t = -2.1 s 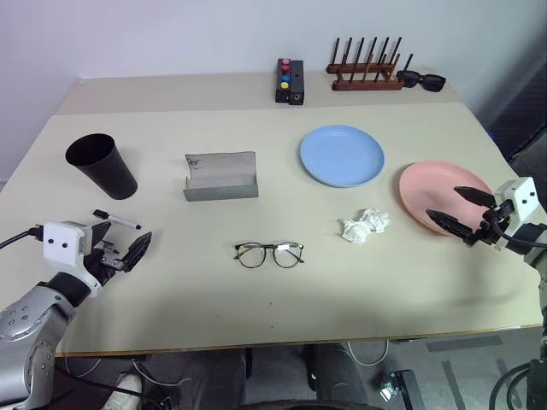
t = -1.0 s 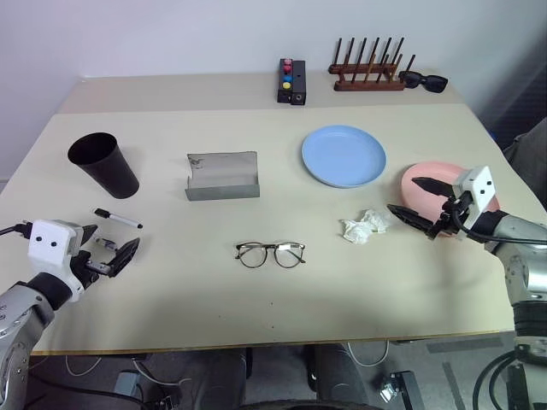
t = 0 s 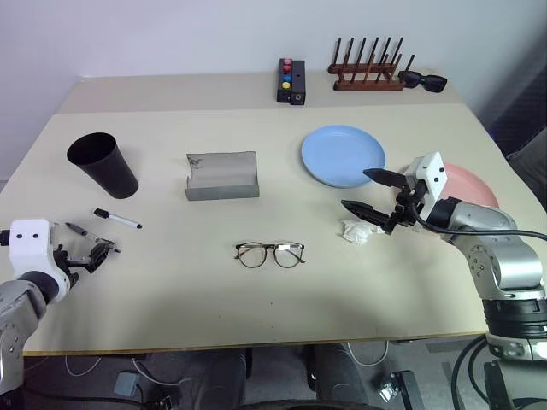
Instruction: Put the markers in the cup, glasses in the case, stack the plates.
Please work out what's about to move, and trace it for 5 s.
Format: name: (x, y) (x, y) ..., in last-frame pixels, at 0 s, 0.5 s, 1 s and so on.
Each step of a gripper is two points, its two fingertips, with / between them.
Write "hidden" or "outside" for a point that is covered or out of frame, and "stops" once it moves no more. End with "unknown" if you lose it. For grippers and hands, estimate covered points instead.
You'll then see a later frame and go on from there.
grey marker pen: (93, 237) (93, 237) (93, 237) (93, 237) hidden (21, 74) (49, 93) (61, 107) hidden hidden hidden
left gripper: (58, 239)/(106, 246) (71, 238)/(108, 232) (81, 242)/(107, 234) (79, 238)/(89, 232) (39, 200)/(45, 196) (21, 81)/(30, 78) (50, 105)/(60, 102) (61, 120)/(73, 117) (57, 127)/(85, 119) (45, 150)/(77, 139) (22, 209)/(58, 192)
right gripper: (362, 172)/(341, 201) (352, 174)/(331, 204) (325, 186)/(310, 223) (277, 208)/(272, 256) (274, 205)/(267, 251) (266, 186)/(254, 230) (258, 161)/(240, 202) (257, 160)/(238, 200) (257, 160)/(238, 200) (259, 161)/(241, 201) (262, 162)/(245, 202)

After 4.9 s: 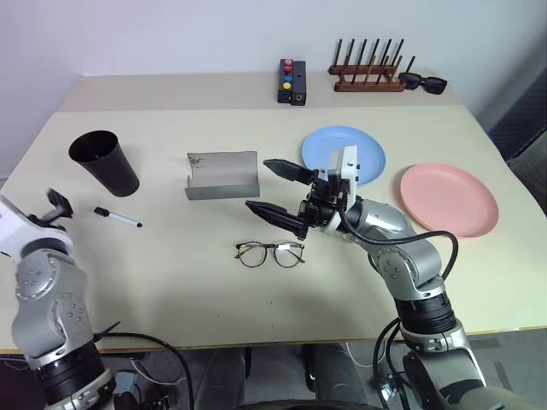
white marker with black cap: (116, 219) (116, 219) hidden hidden (54, 78) (63, 102) (75, 126) hidden hidden (114, 166) (114, 166)
left gripper: (12, 208)/(50, 190) (86, 222)/(114, 204) (77, 212)/(91, 203) (39, 189)/(44, 186) (54, 87)/(64, 84) (64, 110)/(72, 107) (75, 133)/(84, 130) (68, 119)/(97, 114) (72, 93)/(110, 93) (194, 182)/(215, 206) (203, 195)/(212, 204)
right gripper: (262, 161)/(245, 202) (261, 166)/(245, 206) (260, 168)/(244, 209) (259, 169)/(243, 210) (254, 163)/(237, 206) (256, 150)/(235, 191) (256, 150)/(235, 191) (257, 152)/(238, 193) (261, 153)/(242, 196) (282, 162)/(263, 201) (293, 176)/(275, 216)

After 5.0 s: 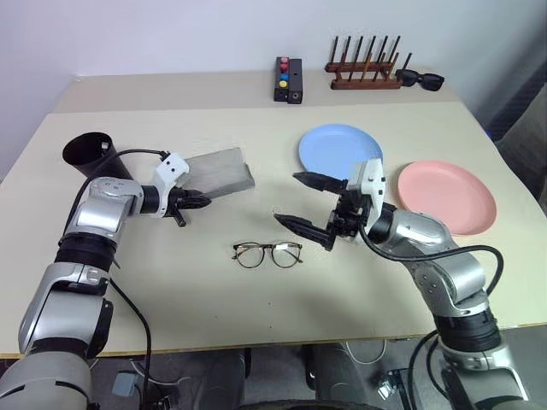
grey glasses case: (214, 176) (215, 204) (215, 214) stops
clear-lens eyeglasses: (269, 255) (269, 255) (269, 255) (269, 255) (269, 255) (269, 255) (271, 255) (255, 213) (215, 216) (215, 218) (216, 221)
left gripper: (203, 193)/(212, 202) (201, 224)/(210, 233) (197, 234)/(206, 244) (209, 221)/(210, 240) (270, 237)/(268, 261) (273, 239)/(271, 261) (275, 247)/(274, 251) (257, 209)/(258, 214) (217, 215)/(218, 220) (216, 211)/(217, 216) (205, 165)/(206, 169)
right gripper: (291, 175)/(273, 214) (315, 191)/(299, 231) (312, 197)/(298, 237) (312, 202)/(298, 242) (316, 210)/(303, 249) (317, 213)/(303, 252) (317, 213)/(303, 253) (316, 212)/(301, 252) (310, 213)/(296, 254) (308, 212)/(295, 253) (305, 208)/(291, 250)

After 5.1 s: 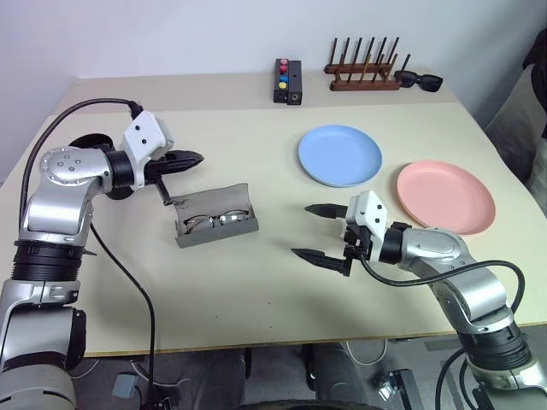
blue plate: (342, 155) (342, 155) (342, 155) (342, 155) (342, 155) (342, 155) (344, 154) (364, 137) (427, 151) (453, 182) (452, 196)
left gripper: (203, 155)/(203, 160) (200, 189)/(201, 193) (221, 217)/(221, 221) (225, 216)/(226, 220) (235, 220)/(236, 225) (239, 223)/(240, 226) (243, 218)/(243, 222) (242, 217)/(243, 220) (252, 215)/(253, 219) (259, 215)/(260, 219) (260, 215)/(261, 219)
right gripper: (304, 208)/(291, 249) (294, 204)/(281, 247) (295, 205)/(281, 248) (308, 193)/(293, 233) (337, 164)/(317, 197) (345, 161)/(327, 193) (350, 165)/(334, 191) (354, 171)/(350, 176) (412, 188)/(408, 193) (423, 202)/(416, 217) (398, 198)/(388, 225)

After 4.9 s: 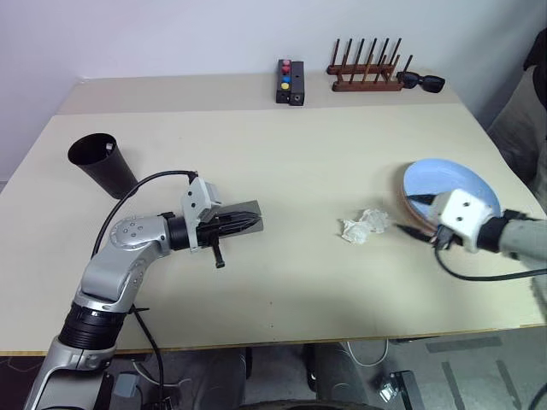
crumpled white tissue: (374, 220) (373, 219) (382, 208) (372, 213) (371, 205) (372, 203) (427, 155) (427, 194) stops
crumpled white tissue: (356, 231) (348, 232) (348, 232) (348, 232) (348, 232) (348, 232) (348, 232) (348, 232) (348, 232) (355, 227) (450, 171)
left gripper: (260, 215)/(261, 219) (262, 215)/(262, 219) (273, 213)/(274, 216) (286, 219)/(286, 223) (283, 218)/(283, 222) (281, 217)/(282, 220) (279, 213)/(279, 216) (276, 214)/(277, 217) (253, 212)/(254, 215) (256, 212)/(256, 215) (258, 211)/(259, 214)
right gripper: (405, 196)/(395, 225) (368, 205)/(362, 229) (380, 200)/(379, 203) (426, 177)/(422, 185) (379, 200)/(368, 223) (368, 202)/(365, 208) (425, 155)/(421, 160) (438, 169)/(417, 193) (351, 214)/(338, 239) (349, 222)/(346, 225) (444, 165)/(441, 169)

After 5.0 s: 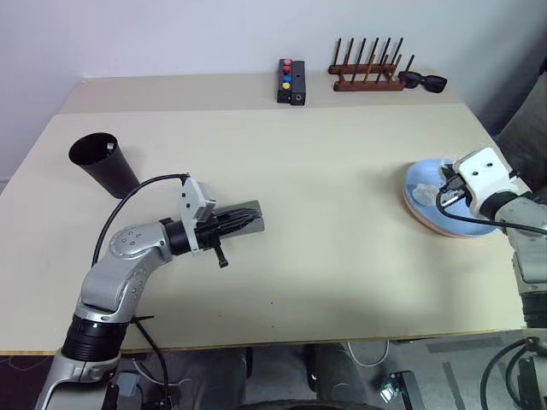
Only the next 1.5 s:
crumpled white tissue: (450, 171) (454, 193) hidden hidden
left gripper: (258, 211)/(259, 214) (243, 212)/(244, 215) (169, 222)/(171, 226) (123, 237)/(127, 240)
right gripper: (444, 165)/(441, 169) (442, 168)/(418, 186) (392, 182)/(377, 203) (397, 194)/(383, 213)

